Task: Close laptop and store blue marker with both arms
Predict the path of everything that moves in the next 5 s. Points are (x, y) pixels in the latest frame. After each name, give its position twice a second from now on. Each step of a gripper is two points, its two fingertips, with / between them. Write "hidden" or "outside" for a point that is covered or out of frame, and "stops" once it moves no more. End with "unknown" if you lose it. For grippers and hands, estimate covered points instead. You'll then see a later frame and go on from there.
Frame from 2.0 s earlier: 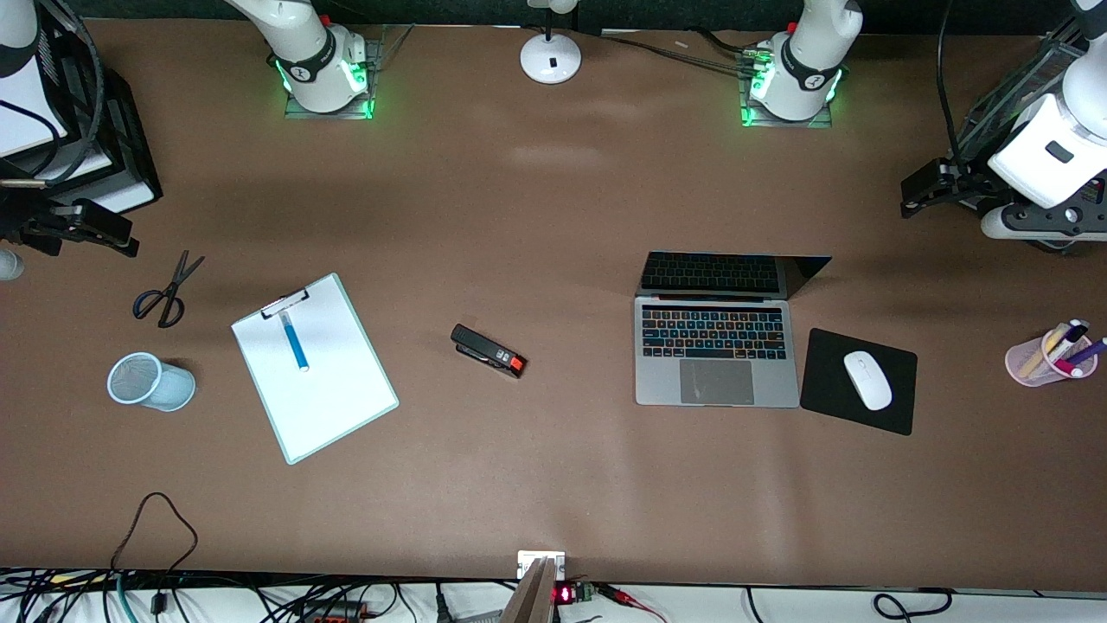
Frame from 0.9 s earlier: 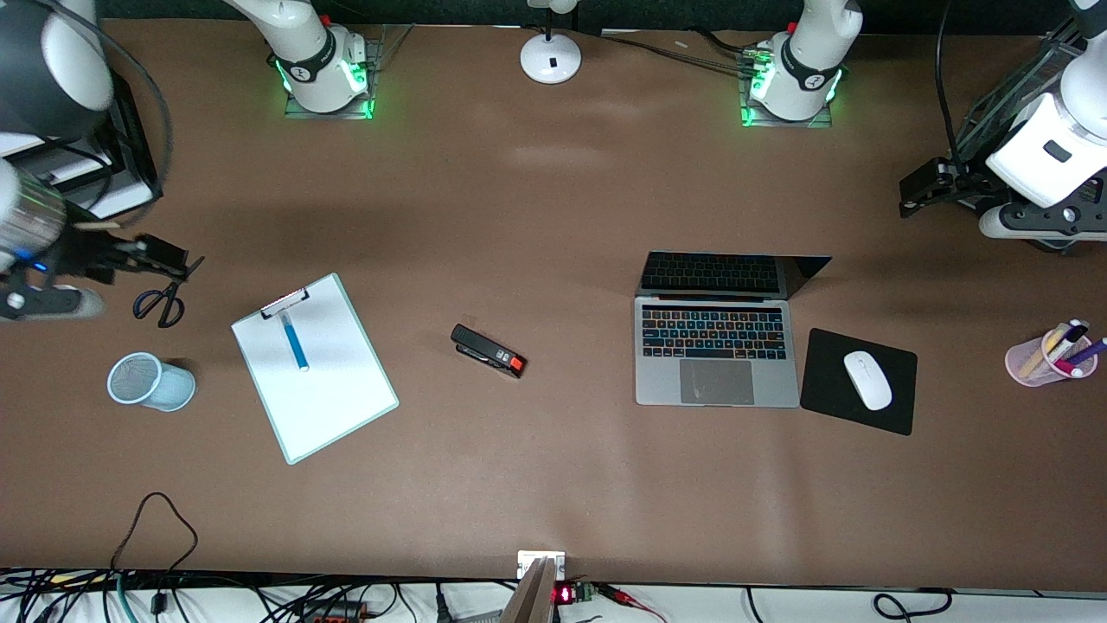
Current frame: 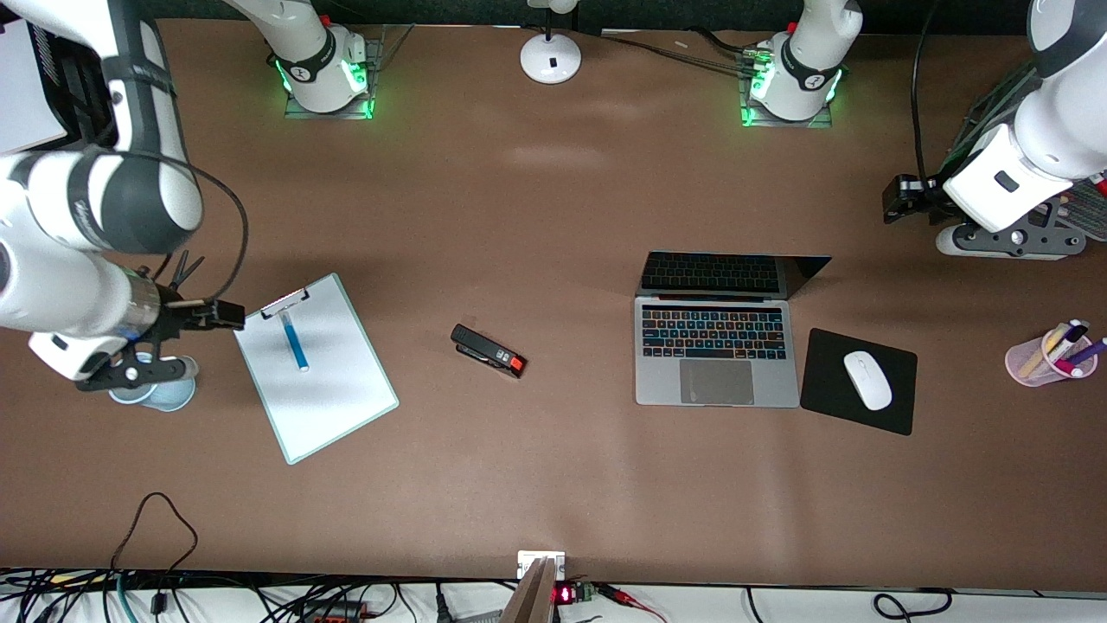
robot's left gripper: (885, 217)/(931, 219) (897, 209)/(898, 209) (828, 202)/(828, 202) (755, 229)/(755, 229) (737, 246)/(738, 246) (735, 271)/(736, 271) (730, 300)/(731, 301) (732, 330)/(732, 330) (731, 354)/(731, 354) (726, 374)/(726, 374) (721, 391)/(721, 392)
robot's right gripper: (180, 333)/(239, 325) (228, 363)/(281, 350) (247, 371)/(297, 355) (258, 375)/(305, 355) (272, 372)/(315, 353) (282, 372)/(317, 357) (289, 369)/(313, 359) stops

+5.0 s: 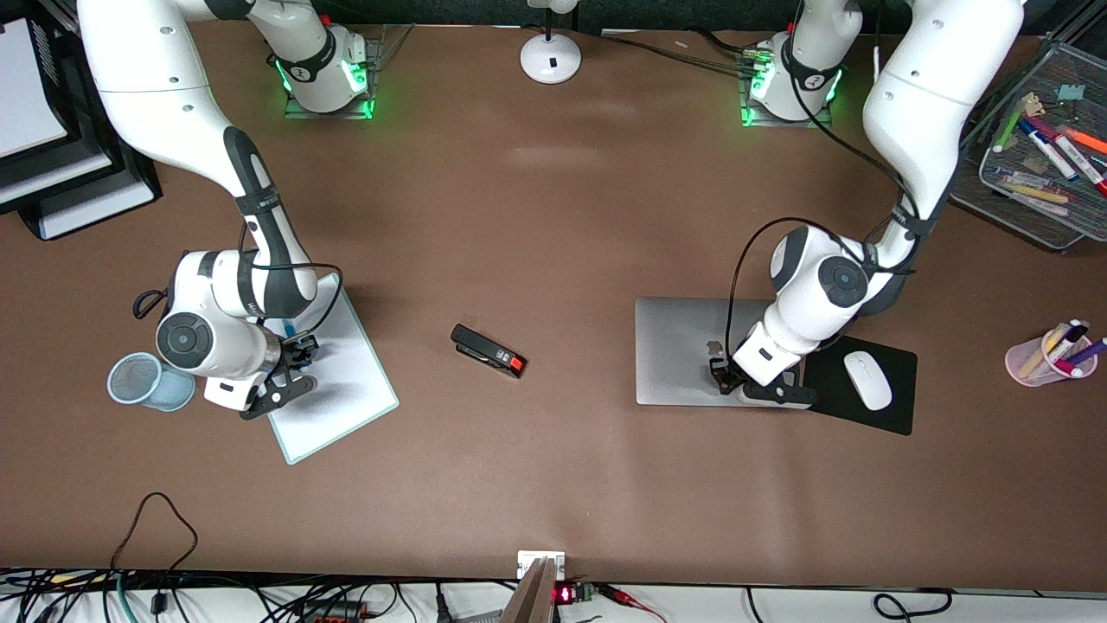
blue marker: (294, 339) (294, 339) (279, 348) (251, 364) (196, 374) (148, 379) (119, 374) (118, 381) (122, 368) (126, 369) (130, 374)
robot's left gripper: (720, 393)/(721, 393) (717, 399)/(718, 399) (725, 403)/(725, 403) (758, 362)/(759, 362) (795, 293)/(795, 293) (819, 221)/(835, 224) (860, 205)/(923, 216) (916, 209)/(988, 220) (914, 224)/(986, 230) stops
robot's right gripper: (295, 365)/(306, 360) (298, 365)/(306, 361) (288, 380)/(296, 376) (253, 393)/(262, 387) (204, 399)/(212, 390) (154, 386)/(160, 376) (124, 385)/(130, 374) (123, 391)/(129, 382) (125, 370)/(130, 360) (117, 365)/(122, 356) (140, 371)/(145, 362)

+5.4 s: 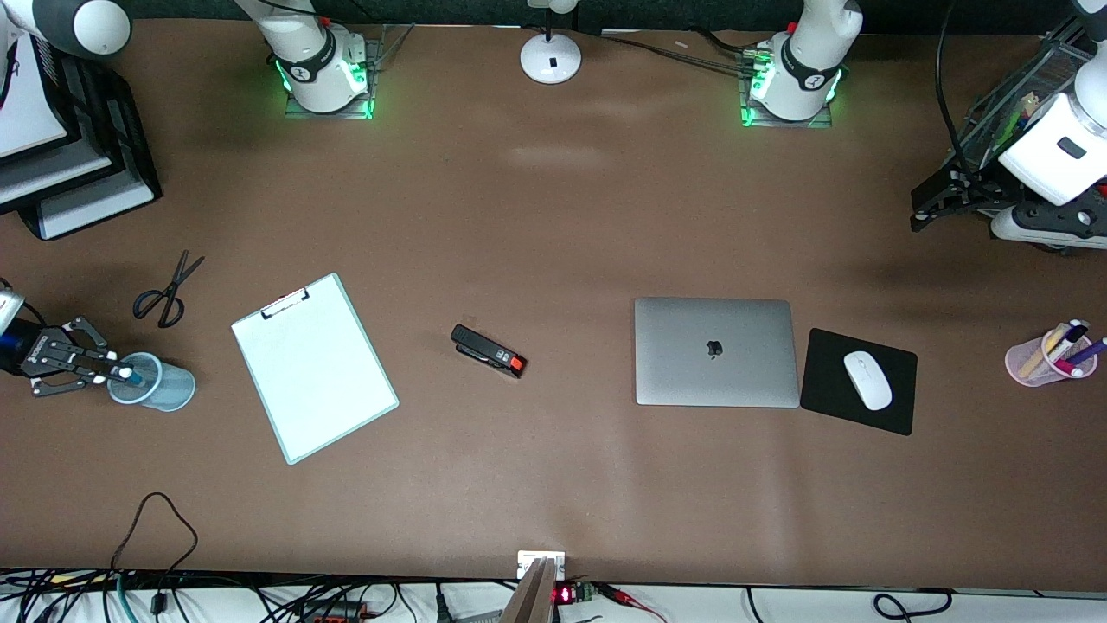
blue marker: (133, 377) (138, 378) (144, 379) (152, 382) stops
robot's right gripper: (132, 379)/(136, 370) (142, 382)/(146, 373) (149, 380)/(153, 371) (123, 387)/(139, 353) (70, 372)/(93, 319) (25, 347)/(48, 286) (82, 346)/(103, 282) (158, 361)/(194, 304) (195, 337)/(252, 309) (153, 311)/(213, 306) (46, 289)/(114, 290)

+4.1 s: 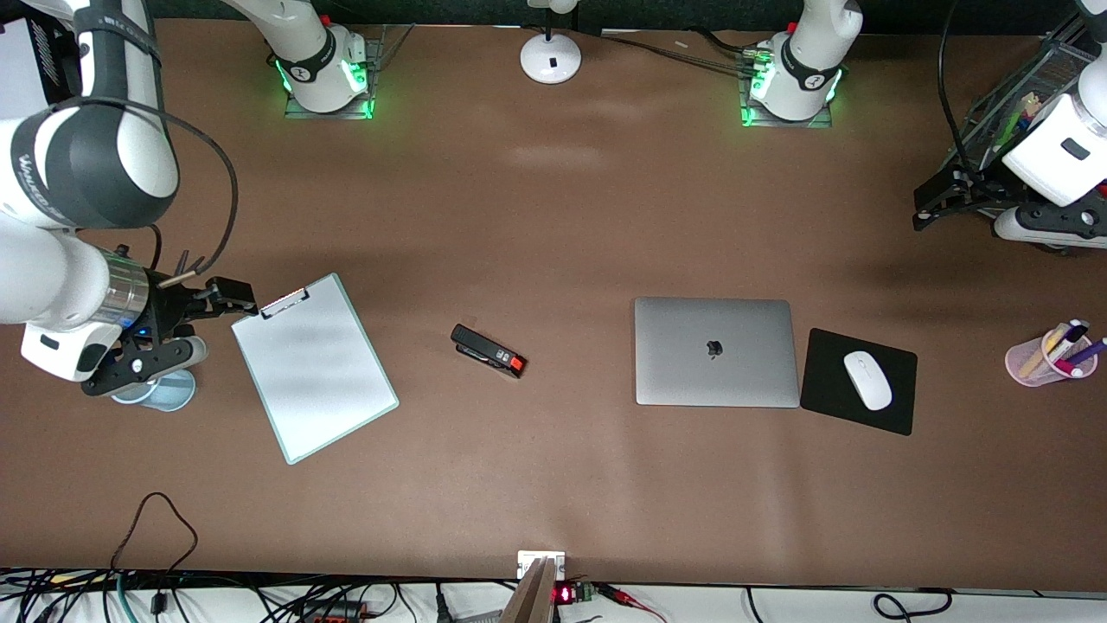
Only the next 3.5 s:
robot's right gripper: (193, 331)/(251, 310) (132, 310)/(192, 307) (43, 282)/(113, 281) (45, 250)/(115, 251) (47, 230)/(116, 233) (54, 220)/(122, 223) stops

